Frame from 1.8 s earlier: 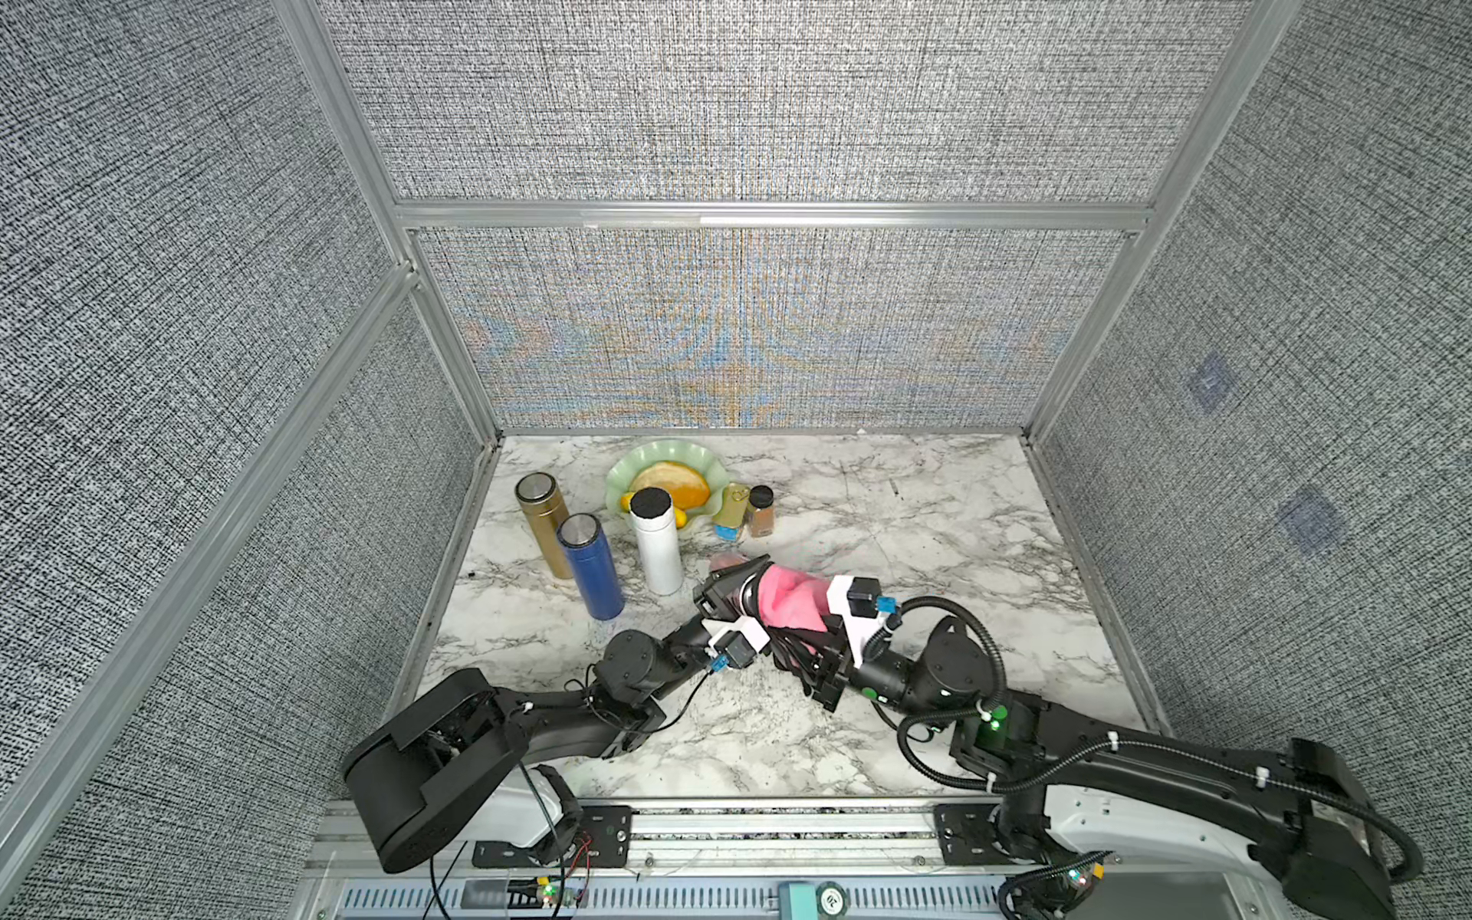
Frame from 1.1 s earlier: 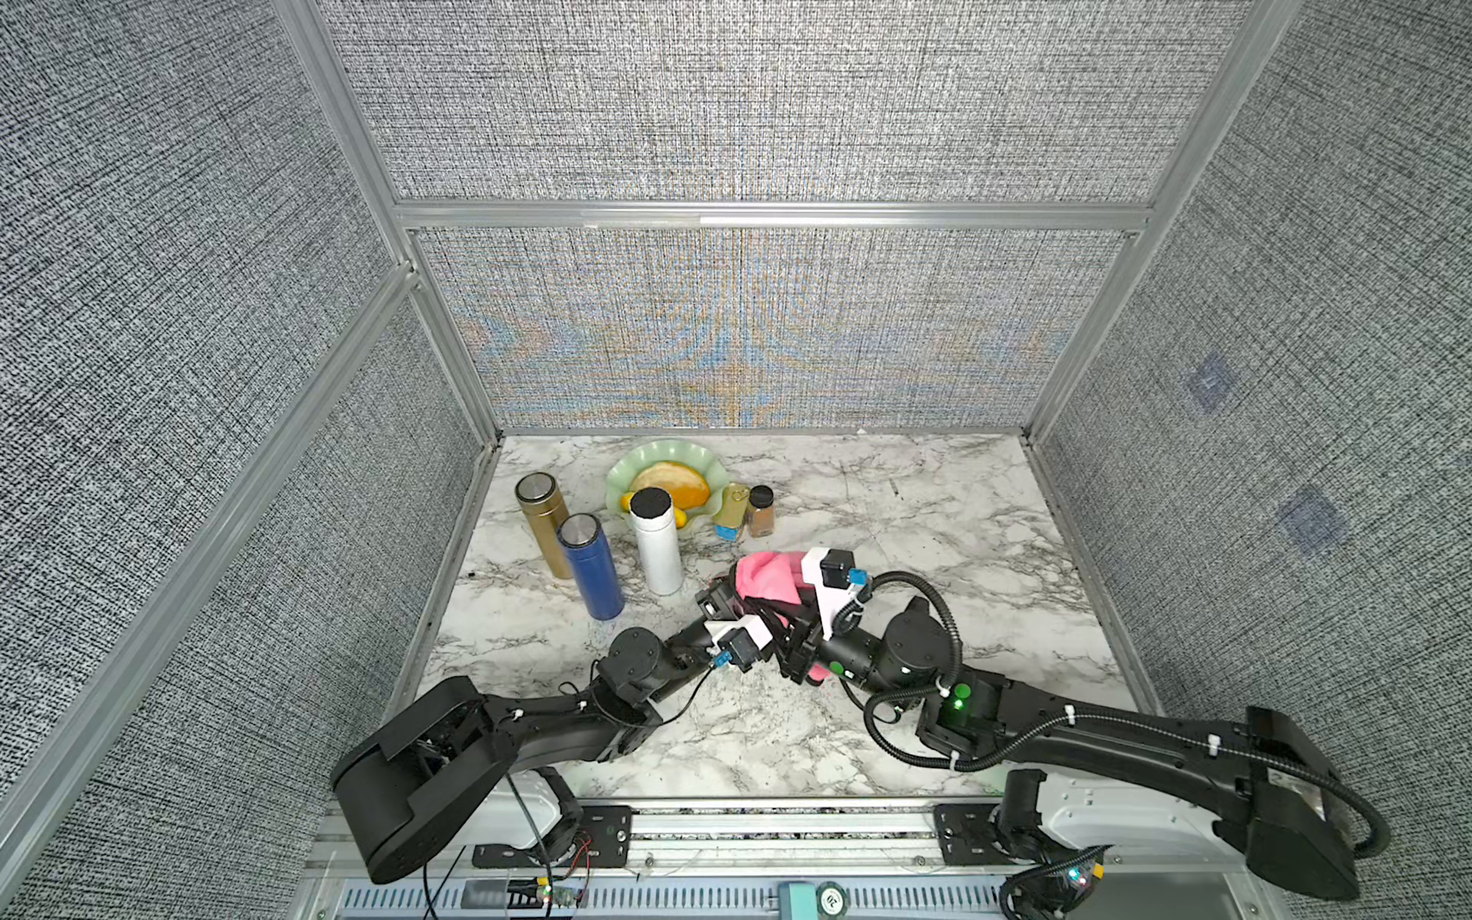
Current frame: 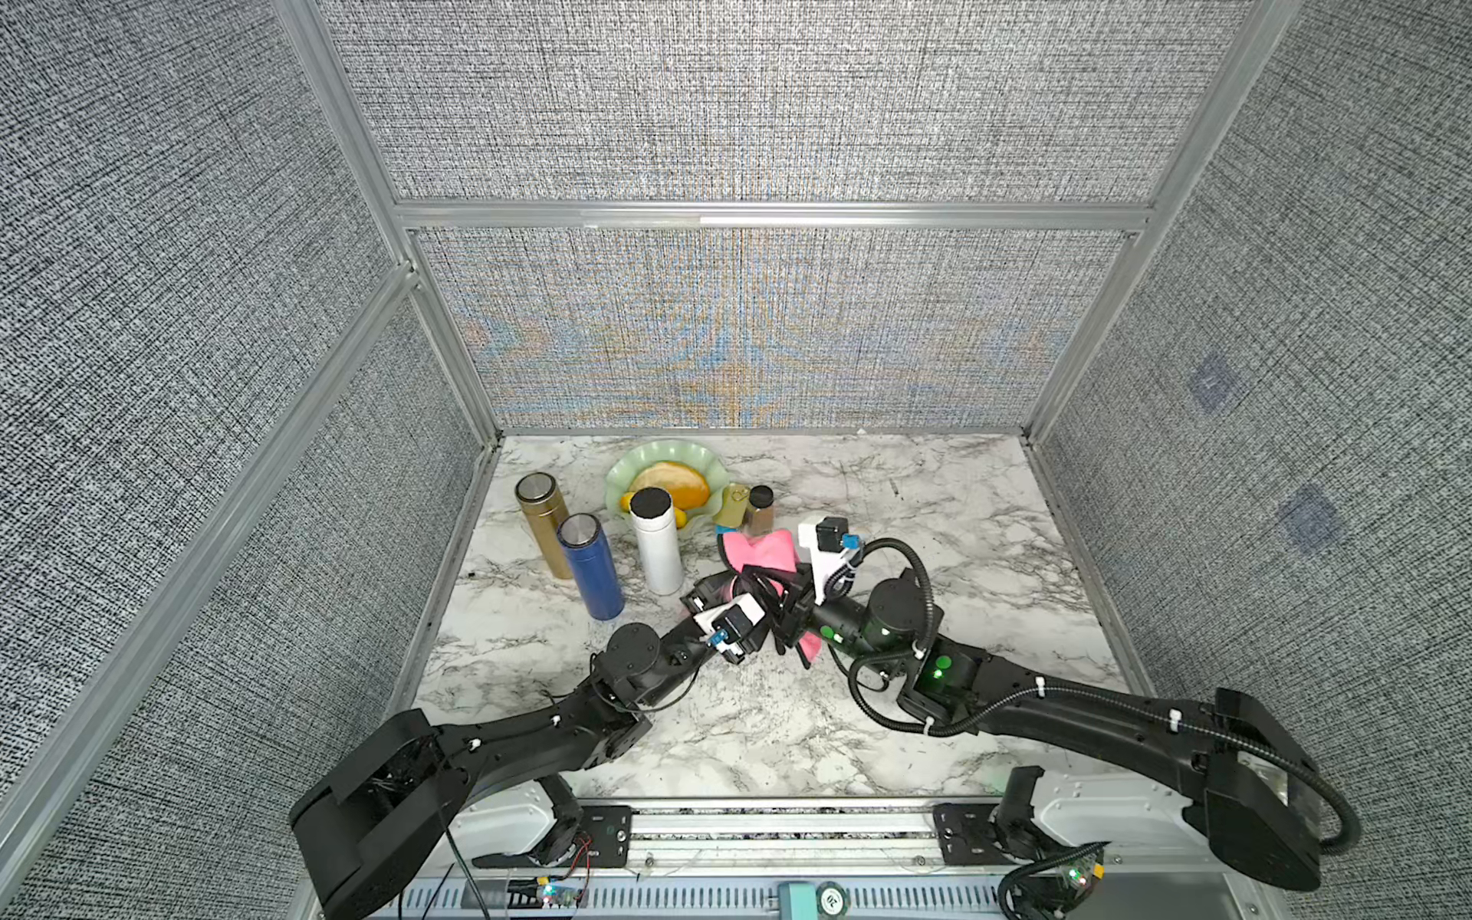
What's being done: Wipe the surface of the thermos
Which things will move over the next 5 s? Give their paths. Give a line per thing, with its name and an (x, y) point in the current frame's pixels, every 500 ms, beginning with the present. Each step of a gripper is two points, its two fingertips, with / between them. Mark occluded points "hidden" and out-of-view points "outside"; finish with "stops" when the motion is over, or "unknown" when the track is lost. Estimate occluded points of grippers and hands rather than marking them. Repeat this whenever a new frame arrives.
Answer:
pink thermos: (761, 607) (764, 609) (764, 609) (764, 611) (719, 600) (712, 599) (711, 600) (715, 597) (723, 594) (733, 572) (736, 541)
pink cloth with black trim: (770, 582) (780, 586) (780, 586) (785, 590) (808, 616) (782, 637) (770, 659) (768, 665) (772, 664) (813, 647) (863, 630)
robot's left gripper: (755, 561)/(785, 600) (761, 566)/(789, 606) (764, 568)/(791, 608) (762, 569)/(789, 609) (695, 538)/(739, 569) (641, 540)/(678, 563) (643, 538)/(676, 560) (648, 534)/(683, 554) (655, 534)/(692, 557) (688, 503)/(732, 521) (721, 486)/(766, 492)
robot's right gripper: (743, 572)/(746, 569) (759, 568)/(762, 566) (760, 568)/(763, 566) (766, 561)/(769, 559) (795, 593)/(798, 592) (756, 613)/(759, 611) (747, 630)/(750, 626) (751, 627)/(753, 624) (754, 625)/(757, 622) (803, 613)/(806, 610) (852, 603)/(856, 603)

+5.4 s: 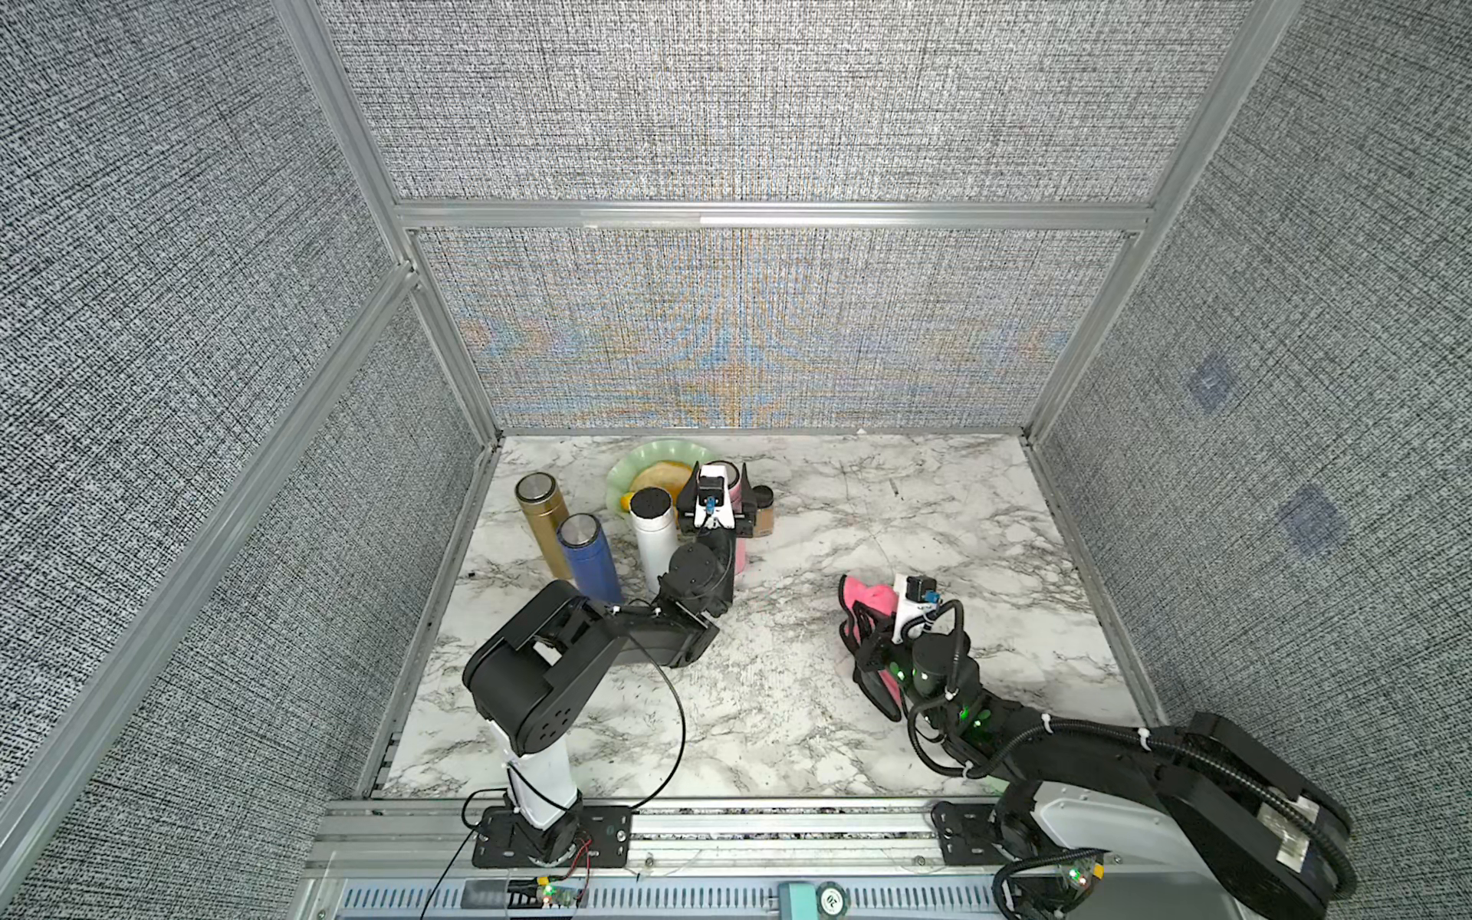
pink cloth with black trim: (874, 635) (869, 626) (862, 591) (861, 592) (860, 593) (862, 587) (886, 591) (908, 604) (914, 618) (900, 609) (887, 604)
robot's left gripper: (702, 464)/(744, 466) (710, 474)/(750, 476) (711, 469)/(757, 471) (694, 472)/(755, 474) (701, 476)/(762, 480) (693, 450)/(759, 459) (615, 482)/(690, 492) (531, 543)/(606, 532) (523, 550)/(598, 536) (552, 525)/(627, 524) (745, 559)/(784, 602)
robot's right gripper: (856, 604)/(860, 603) (853, 596)/(857, 596) (847, 555)/(855, 555) (846, 554)/(854, 556) (846, 559)/(854, 560) (825, 542)/(877, 550) (856, 529)/(913, 537) (880, 541)/(936, 557) (862, 548)/(917, 549) (841, 567)/(888, 576) (841, 561)/(885, 569)

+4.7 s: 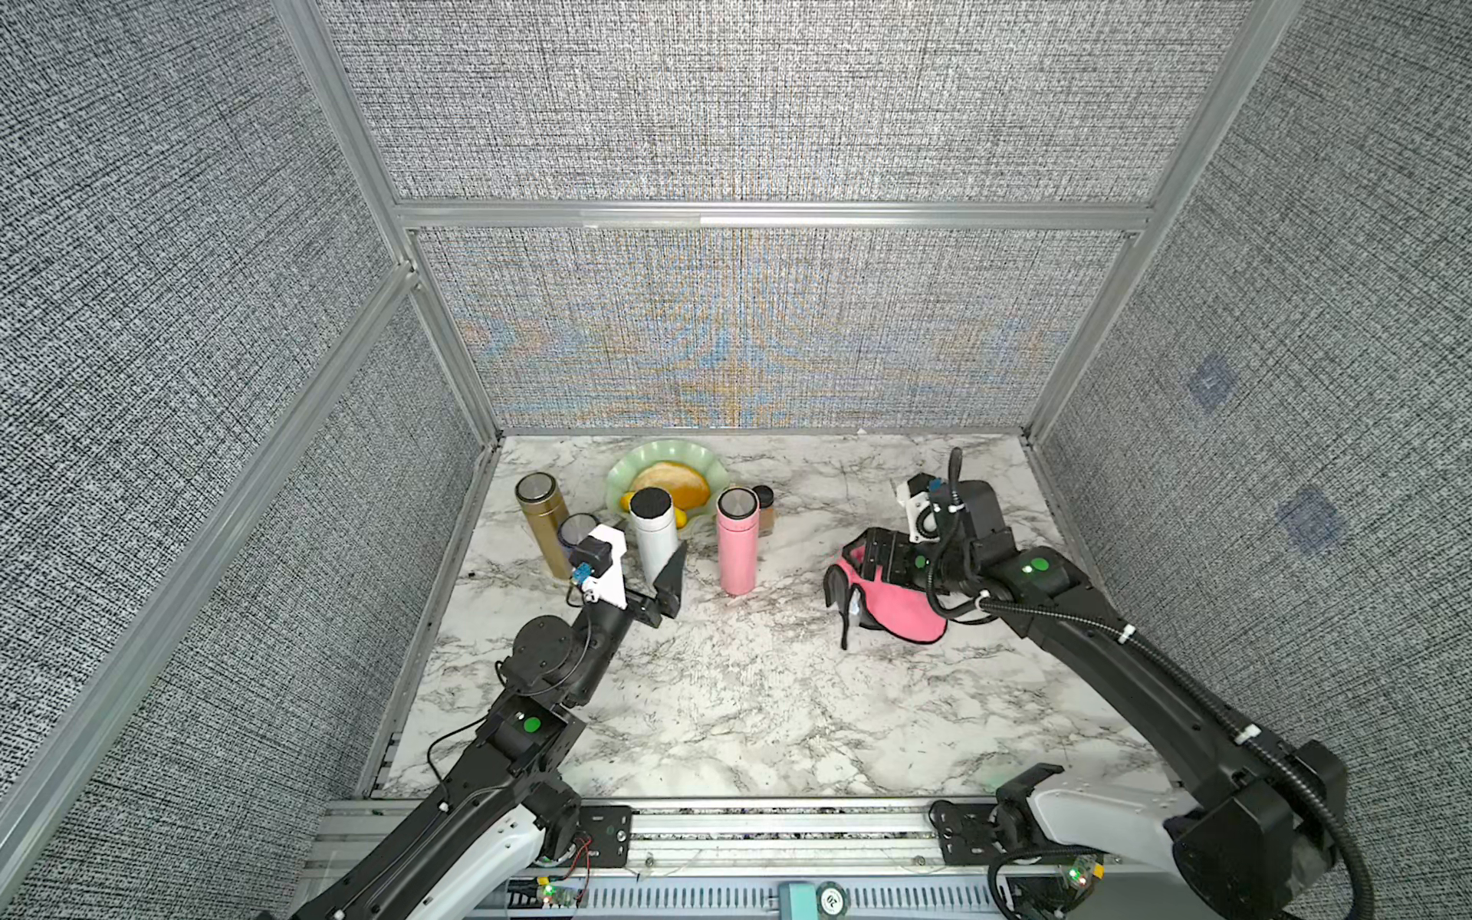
pink cloth with black trim: (890, 600) (885, 607) (881, 614) (894, 613) (886, 622) (874, 625) stops
robot's left gripper: (630, 522)/(686, 543) (784, 571)/(819, 614) (834, 582)/(845, 593) (827, 590)/(830, 593) (812, 595)/(826, 607) (725, 506)/(791, 536) (504, 588)/(575, 570) (514, 586)/(576, 575) (504, 578)/(569, 561) (514, 582)/(579, 567) (522, 583)/(586, 572)
robot's right gripper: (844, 551)/(889, 561) (841, 564)/(883, 571) (834, 567)/(874, 572) (876, 552)/(920, 563) (955, 548)/(1003, 577) (987, 538)/(1039, 568) (967, 561)/(1027, 574) (965, 561)/(1023, 572) stops

